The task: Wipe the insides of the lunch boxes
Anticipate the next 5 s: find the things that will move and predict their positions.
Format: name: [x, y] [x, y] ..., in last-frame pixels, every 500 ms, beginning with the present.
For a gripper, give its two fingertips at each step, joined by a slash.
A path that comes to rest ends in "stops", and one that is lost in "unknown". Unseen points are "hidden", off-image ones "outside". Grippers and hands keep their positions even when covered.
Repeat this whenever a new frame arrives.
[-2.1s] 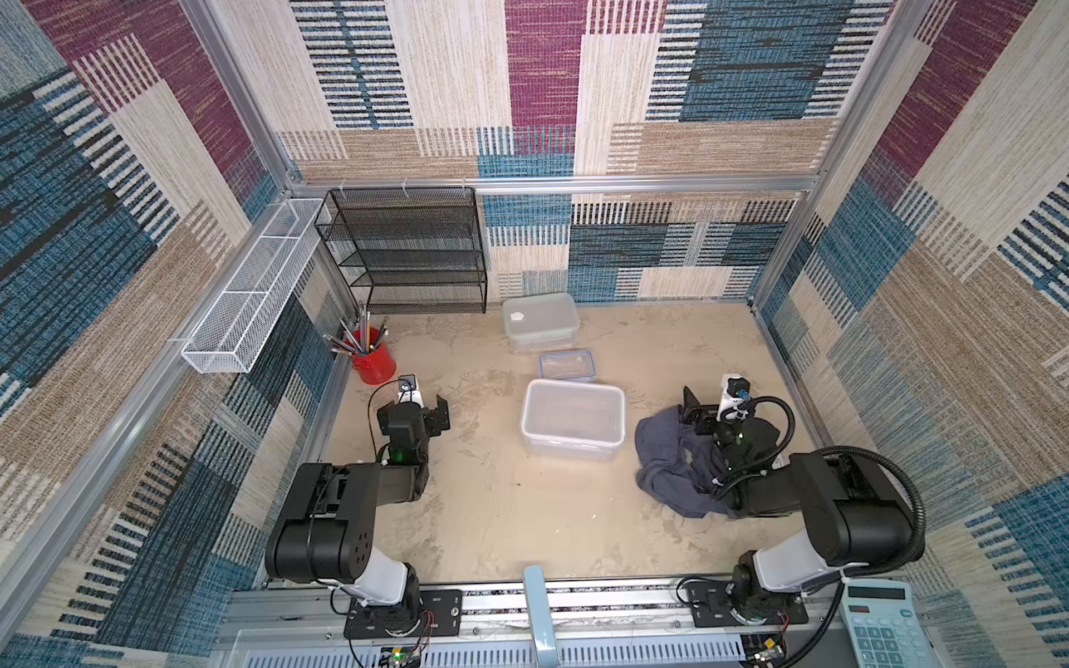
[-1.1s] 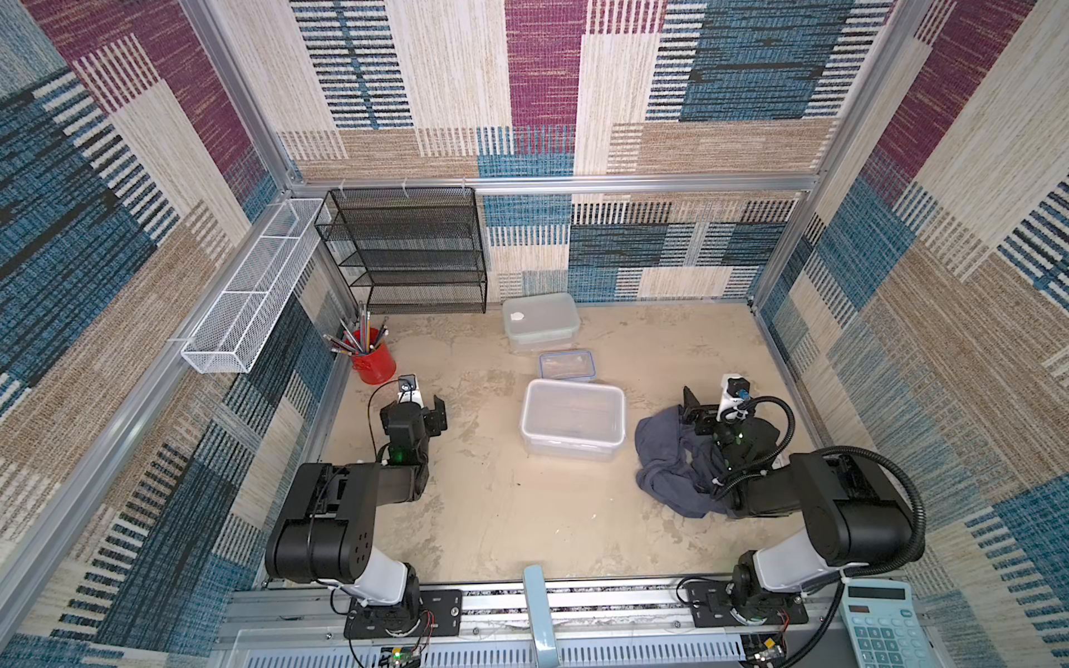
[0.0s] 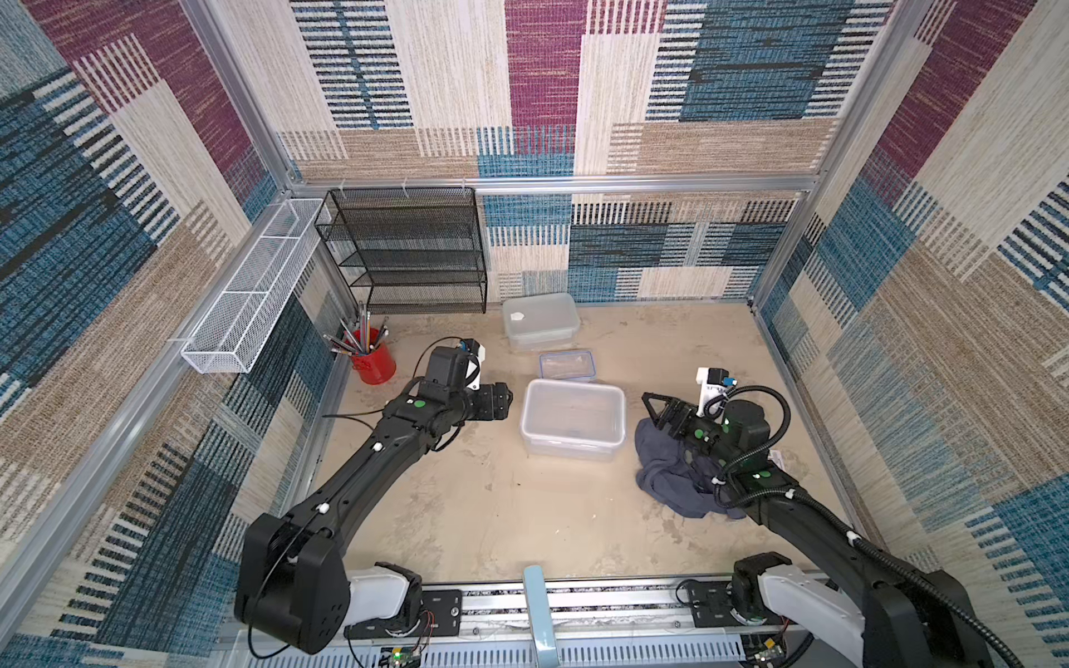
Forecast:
robot's left gripper: [477, 396]/[511, 395] [501, 393]/[533, 391] [512, 396]/[543, 393] [520, 399]/[550, 395] [522, 407]/[551, 400] [524, 407]/[554, 401] [525, 407]/[554, 400] [524, 406]/[554, 399] [522, 406]/[552, 399] stops
robot's right gripper: [644, 395]/[665, 402] [630, 405]/[647, 421] [614, 411]/[624, 430] [612, 406]/[615, 423] [617, 400]/[617, 415] [617, 397]/[615, 412] [617, 397]/[615, 409] [616, 395]/[614, 406] [614, 392]/[613, 403] [608, 392]/[610, 401] [605, 390]/[609, 399]

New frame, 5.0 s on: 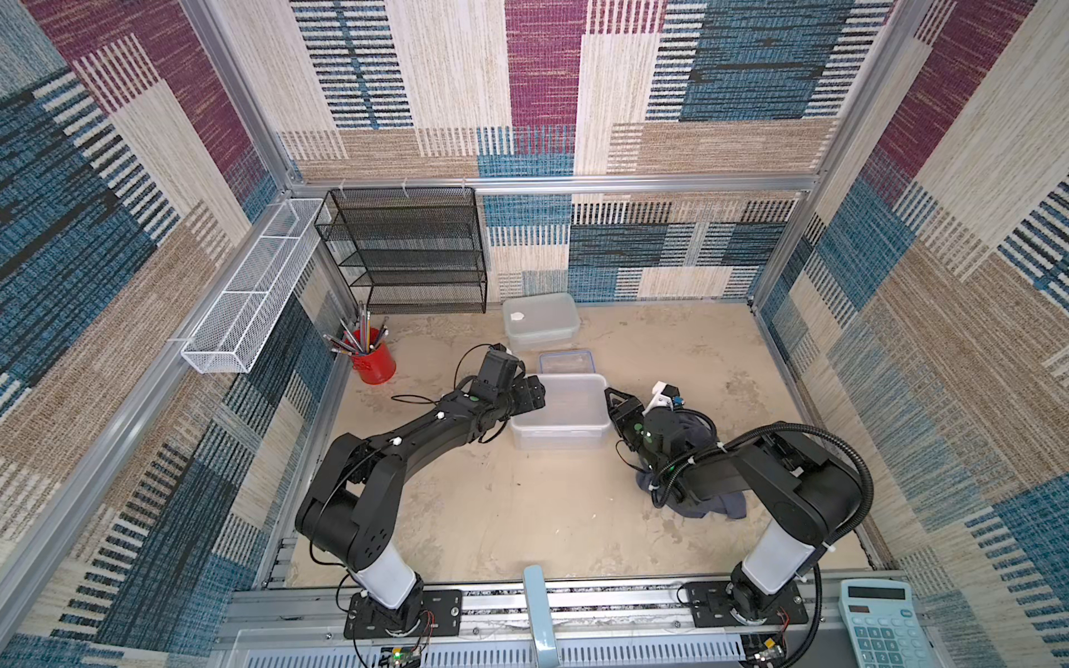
robot's left gripper: [516, 403]/[546, 394] [515, 403]/[545, 394] [517, 405]/[548, 397] [523, 407]/[554, 400] [523, 405]/[558, 400] [512, 395]/[546, 387] [515, 427]/[535, 402] [530, 423]/[541, 396] [531, 418]/[538, 398] [527, 414]/[532, 398] [529, 406]/[532, 394]
robot's right gripper: [605, 391]/[609, 400] [605, 390]/[613, 398] [615, 391]/[623, 397] [605, 379]/[629, 393] [605, 369]/[637, 385] [597, 371]/[598, 371] [582, 393]/[583, 393] [579, 392]/[579, 392] [581, 394]/[582, 394] [571, 402]/[571, 402] [565, 405]/[566, 405]

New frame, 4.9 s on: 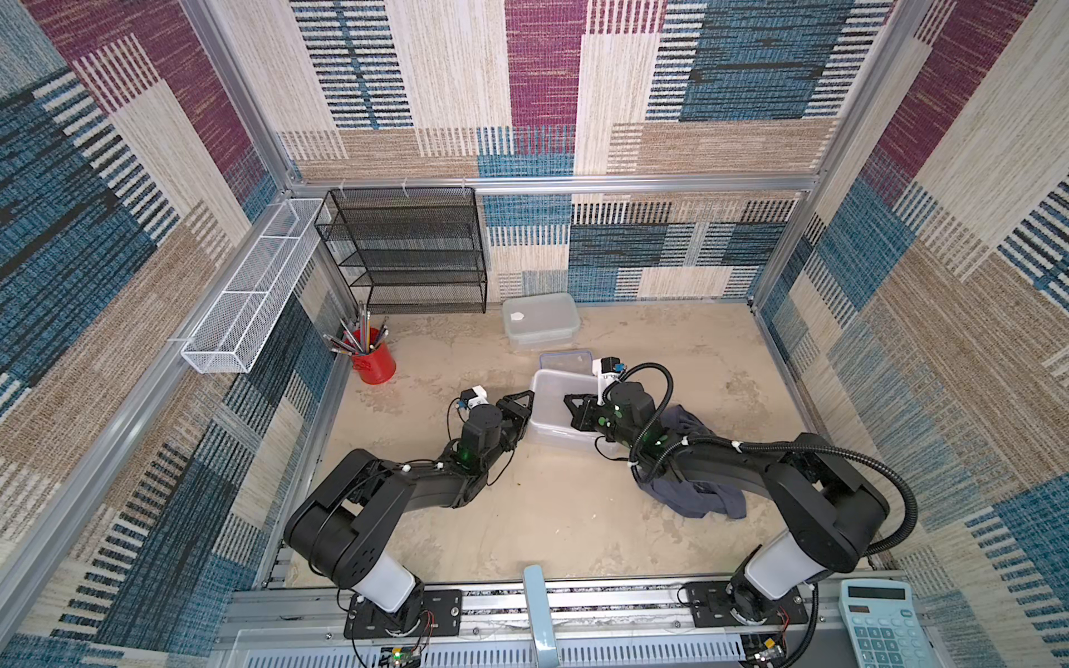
robot's right gripper: [566, 405]/[566, 405] [564, 406]/[565, 406] [561, 407]/[561, 407] [557, 408]/[557, 408] [555, 408]/[555, 408] [551, 410]/[552, 410] stops

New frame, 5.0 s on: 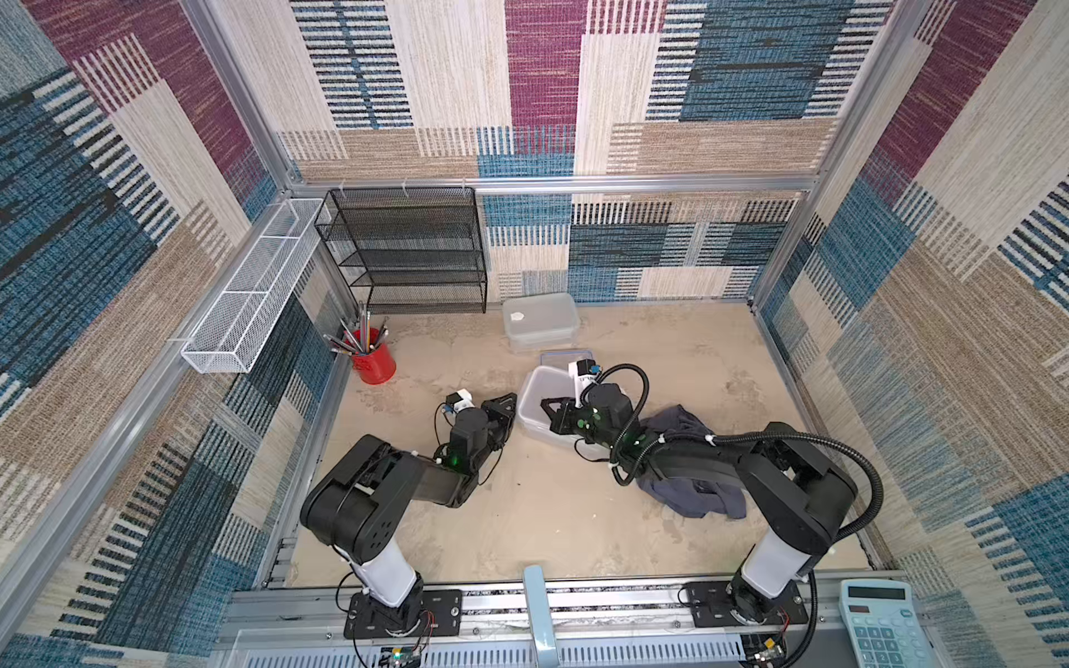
robot's left gripper: [516, 401]/[517, 395] [517, 400]/[520, 395] [516, 393]/[530, 378] [513, 392]/[534, 378] [532, 431]/[559, 410] [528, 423]/[557, 403] [520, 416]/[552, 398] [517, 430]/[549, 411] [525, 431]/[553, 411] stops
robot's right gripper: [544, 411]/[544, 411] [541, 412]/[541, 412] [528, 405]/[539, 405] [562, 364]/[594, 363] [577, 385]/[605, 383] [567, 417]/[589, 420] [563, 418]/[589, 425] [577, 428]/[594, 442] [587, 423]/[594, 438] [590, 418]/[593, 433] [593, 416]/[595, 426]

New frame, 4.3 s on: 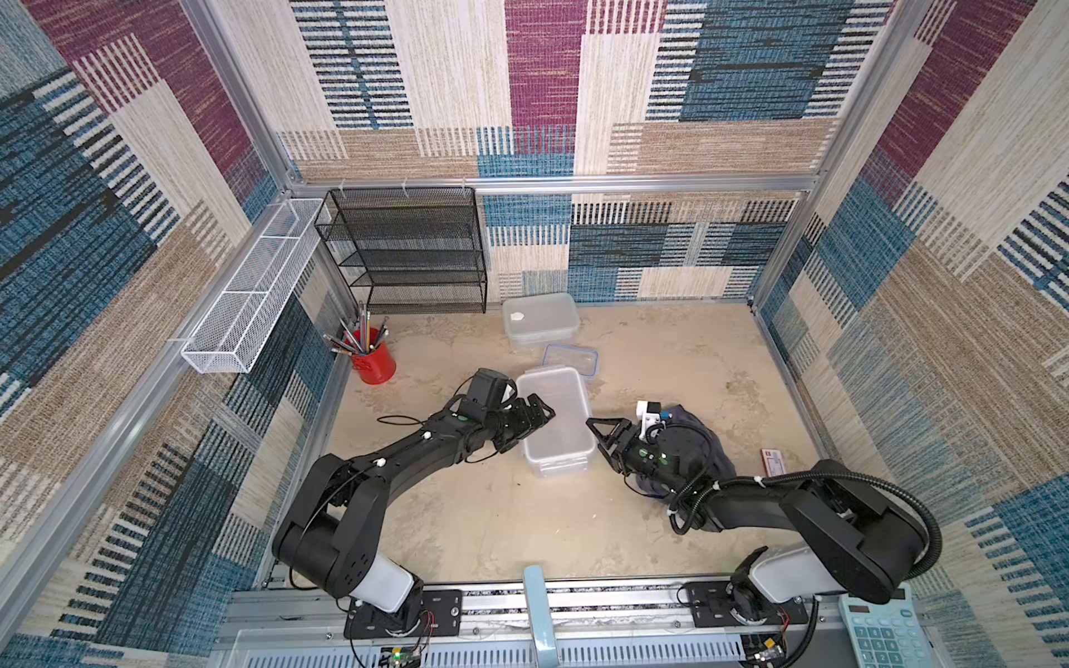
robot's right gripper: [587, 421]/[593, 437] [591, 417]/[594, 429] [597, 413]/[598, 418] [593, 414]/[594, 417] [602, 408]/[608, 420] [602, 409]/[613, 429] [593, 407]/[596, 424] [593, 411]/[594, 422] [593, 408]/[593, 416] stops

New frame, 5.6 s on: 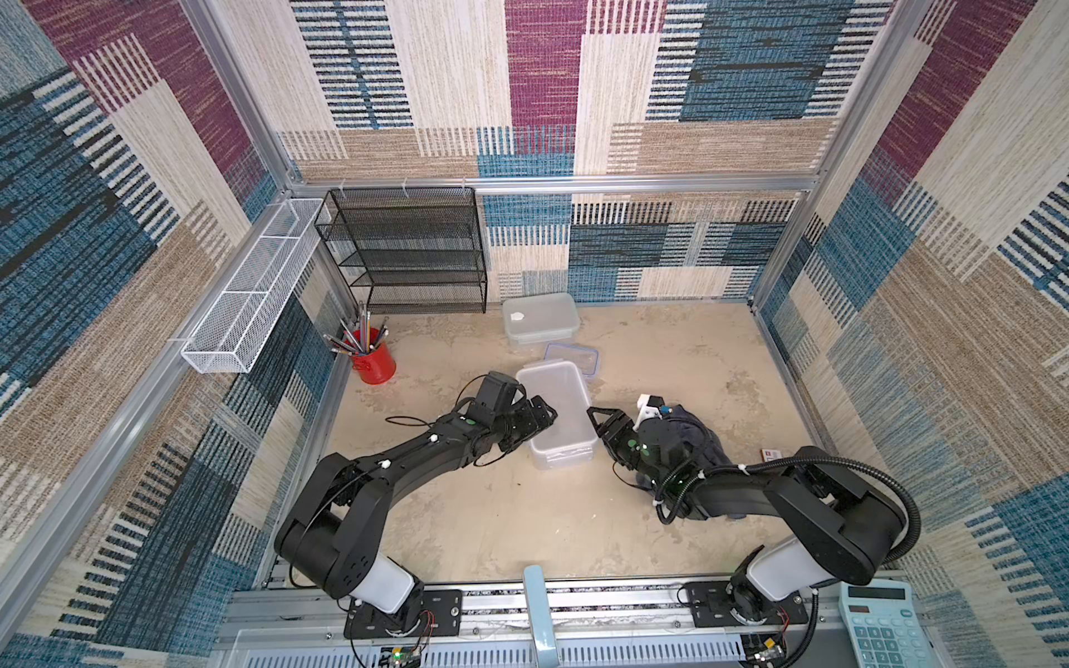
robot's left gripper: [529, 434]/[556, 416] [530, 434]/[556, 416] [529, 434]/[555, 415] [526, 433]/[555, 415] [509, 427]/[542, 408] [515, 433]/[535, 404] [519, 439]/[534, 407] [526, 426]/[534, 398] [521, 421]/[526, 408] [522, 417]/[529, 401] [509, 442]/[524, 415]
robot's right gripper: [589, 410]/[599, 425] [590, 410]/[593, 422] [592, 409]/[593, 413] [588, 392]/[596, 416] [597, 405]/[622, 427] [581, 368]/[598, 370] [556, 389]/[557, 389] stops

